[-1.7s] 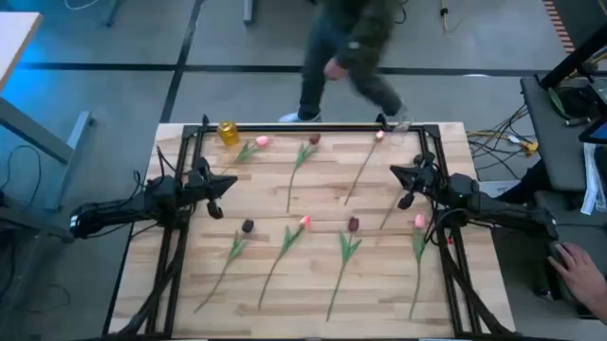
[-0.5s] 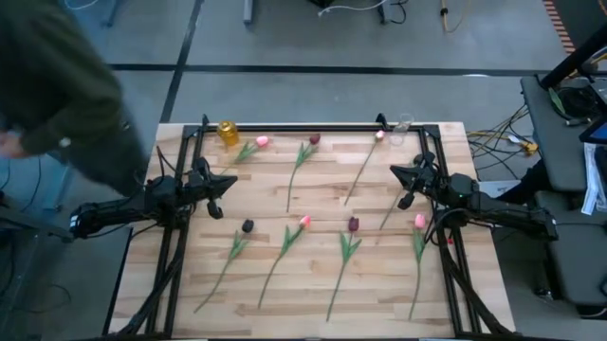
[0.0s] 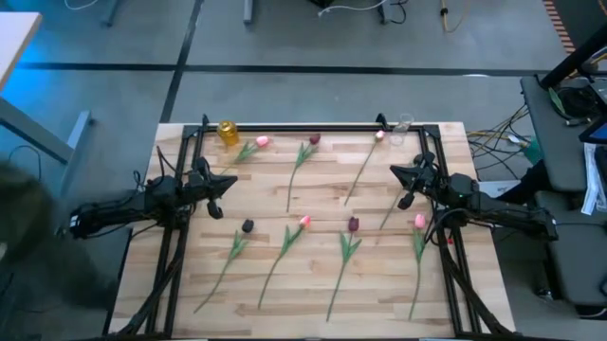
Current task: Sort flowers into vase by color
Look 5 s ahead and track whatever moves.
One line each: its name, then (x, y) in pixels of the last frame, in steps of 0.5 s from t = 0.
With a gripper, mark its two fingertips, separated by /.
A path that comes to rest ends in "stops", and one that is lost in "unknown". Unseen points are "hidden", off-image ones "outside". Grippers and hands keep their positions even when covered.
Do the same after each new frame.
black tulip: (404, 187) (404, 187) (404, 187) (404, 187) (404, 187) (404, 187) (404, 187) (404, 187) (403, 185) (401, 183) (398, 167)
robot's right gripper: (388, 169)/(388, 169) (389, 168)/(389, 168) (391, 164)/(391, 164) (386, 173)/(386, 173) (392, 162)/(392, 162) (387, 172)/(387, 172) (396, 170)/(398, 171) (409, 172)/(417, 175) (404, 176)/(412, 178) (401, 176)/(405, 177) (398, 170)/(399, 170)

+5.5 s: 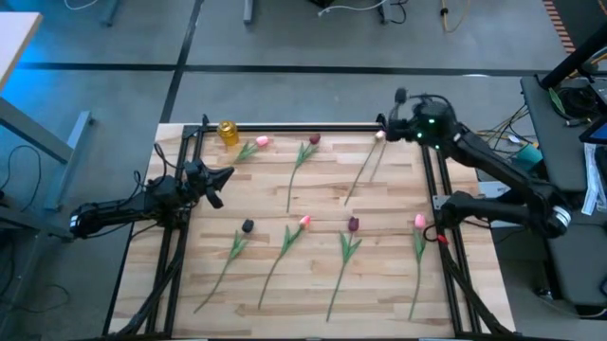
black tulip: (388, 131) (423, 85) (414, 85) (409, 93) (408, 102) (408, 111) (409, 115) (409, 115) (409, 116) (406, 113) (402, 109)
robot's right gripper: (389, 121)/(389, 121) (420, 77)/(421, 77) (414, 74)/(415, 74) (409, 88)/(410, 88) (406, 99)/(412, 98) (405, 104)/(416, 103) (406, 102)/(416, 101) (405, 105)/(415, 103) (413, 105)/(418, 103) (405, 103)/(409, 102) (400, 104)/(413, 103)

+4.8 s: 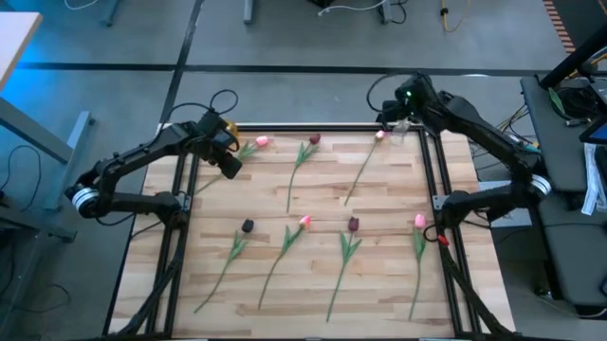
robot's left gripper: (233, 163)/(233, 163) (232, 163)/(232, 163) (238, 163)/(238, 163) (245, 149)/(248, 152) (249, 145)/(255, 151) (251, 144)/(254, 147) (253, 144)/(253, 144) (256, 147)/(258, 151) (254, 144)/(257, 150) (252, 146)/(255, 151) (256, 145)/(256, 145)
robot's right gripper: (399, 107)/(409, 107) (401, 97)/(415, 94) (392, 105)/(392, 104) (381, 118)/(383, 116) stops

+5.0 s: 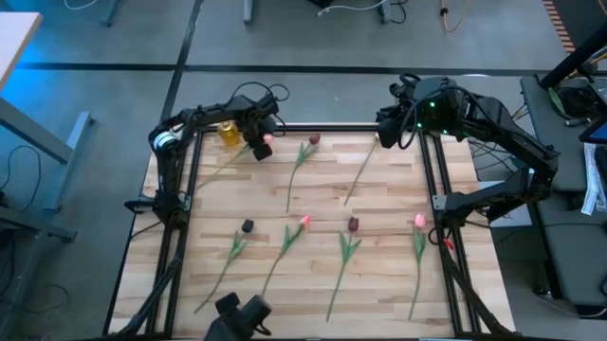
pink tulip: (239, 155) (248, 123) (222, 79) (224, 80) (223, 87) (221, 95) (219, 102) (221, 105) (224, 109) (232, 114) (235, 112)
robot's left gripper: (256, 145)/(256, 145) (257, 102)/(257, 102) (217, 55)/(217, 55) (218, 61)/(218, 61) (206, 64)/(206, 64) (208, 72)/(208, 72) (213, 85)/(213, 86) (209, 88)/(215, 90) (201, 89)/(212, 94) (200, 92)/(211, 98) (218, 126)/(221, 129)
robot's right gripper: (378, 114)/(380, 112) (375, 110)/(377, 108) (374, 108)/(376, 106) (373, 108)/(376, 105) (373, 108)/(376, 105) (373, 108)/(376, 105) (373, 107)/(375, 105) (370, 105)/(372, 102) (361, 106)/(366, 102) (360, 108)/(368, 101) (360, 111)/(361, 109)

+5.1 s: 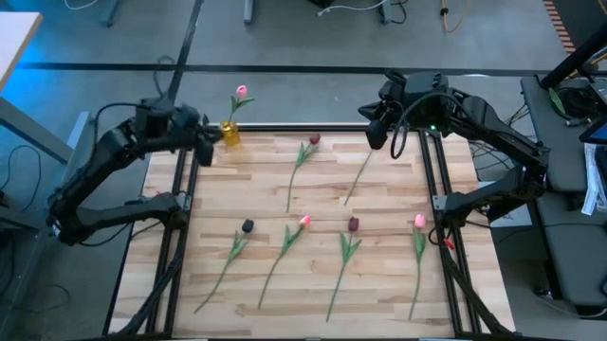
dark purple tulip: (300, 167) (300, 167) (300, 167) (300, 167) (300, 167) (299, 168) (299, 170) (321, 139) (319, 123) (319, 125) (350, 113)
robot's left gripper: (223, 135)/(224, 137) (245, 186)/(246, 187) (255, 191)/(256, 192) (286, 166)/(288, 167) (297, 160)/(304, 165) (296, 163)/(303, 167) (298, 167)/(298, 167) (317, 143)/(317, 143) (314, 130)/(314, 130) (315, 132)/(315, 132) (315, 134)/(315, 137)
robot's right gripper: (359, 112)/(359, 111) (353, 137)/(353, 137) (354, 168)/(354, 168) (362, 171)/(362, 171) (365, 165)/(365, 165) (365, 164)/(365, 164) (365, 163)/(365, 163) (348, 148)/(349, 146) (327, 127)/(330, 121) (314, 116)/(316, 113) (341, 103)/(342, 103)

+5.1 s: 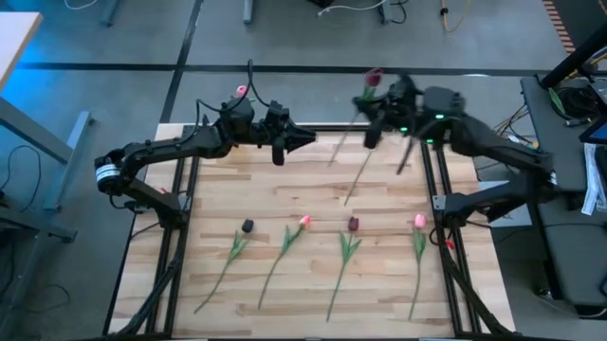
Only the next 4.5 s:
black tulip: (398, 110) (394, 116) (389, 123) (385, 129) (359, 187) (357, 194) stops
dark purple tulip: (358, 110) (373, 106) (388, 102) (403, 98) (409, 91) (369, 112) (337, 144) (321, 164) stops
clear glass vase: (401, 130) (399, 132) (397, 134) (396, 135) (393, 158) (396, 162) (392, 160) (388, 157) stops
robot's left gripper: (315, 135)/(315, 139) (313, 134)/(313, 139) (305, 128)/(306, 134) (294, 120)/(295, 126) (265, 106)/(266, 112) (263, 111)/(264, 116) (261, 113)/(261, 118) (253, 116)/(253, 120) (245, 124)/(245, 129) (232, 132)/(232, 137)
robot's right gripper: (356, 98)/(357, 98) (413, 79)/(414, 79) (414, 73)/(415, 72) (412, 76)/(412, 76) (415, 67)/(415, 67) (368, 99)/(368, 99) (334, 129)/(340, 124) (361, 150)/(362, 136) (382, 161)/(379, 148) (383, 169)/(377, 158)

